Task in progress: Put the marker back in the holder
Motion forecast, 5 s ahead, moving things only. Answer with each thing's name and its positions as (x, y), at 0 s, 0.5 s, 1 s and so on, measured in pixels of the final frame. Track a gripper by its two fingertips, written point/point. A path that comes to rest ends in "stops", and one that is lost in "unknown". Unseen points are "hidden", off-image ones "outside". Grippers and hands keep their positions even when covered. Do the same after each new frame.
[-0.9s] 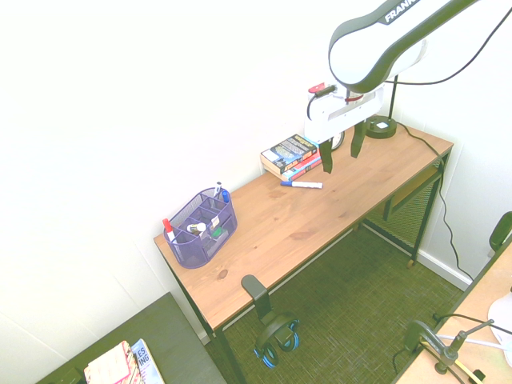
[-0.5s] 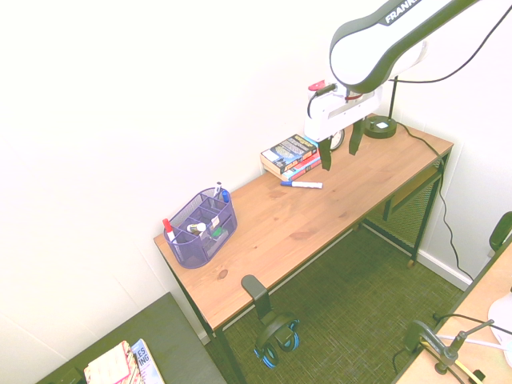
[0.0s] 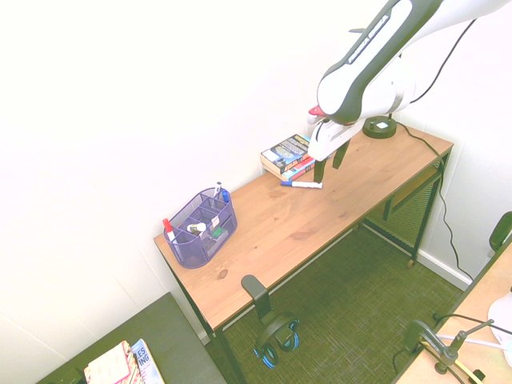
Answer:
white marker with blue cap: (302, 185) (302, 185) (302, 185) (302, 185) (302, 185) (305, 188) (294, 184) (255, 173) (228, 193) (218, 245) (198, 240)
robot gripper: (318, 182)/(335, 168) (301, 185)/(315, 171) (297, 187)/(311, 174) (302, 193)/(315, 181) (305, 192)/(312, 184) (310, 194)/(315, 187) (300, 188)/(305, 184) (258, 178)/(266, 174) (230, 199)/(239, 193) (219, 251)/(228, 245) (197, 246)/(207, 240)

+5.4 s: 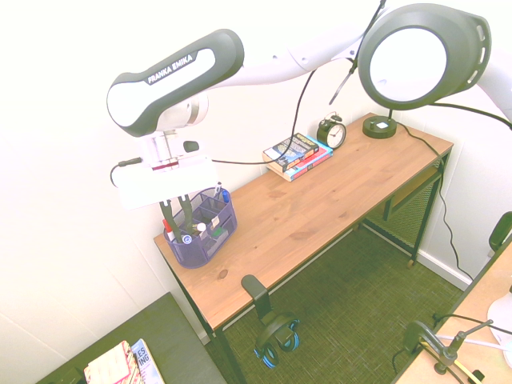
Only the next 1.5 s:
robot gripper: (180, 242)/(190, 236) (184, 241)/(194, 236) (179, 232)/(190, 228) (178, 229)/(188, 225)

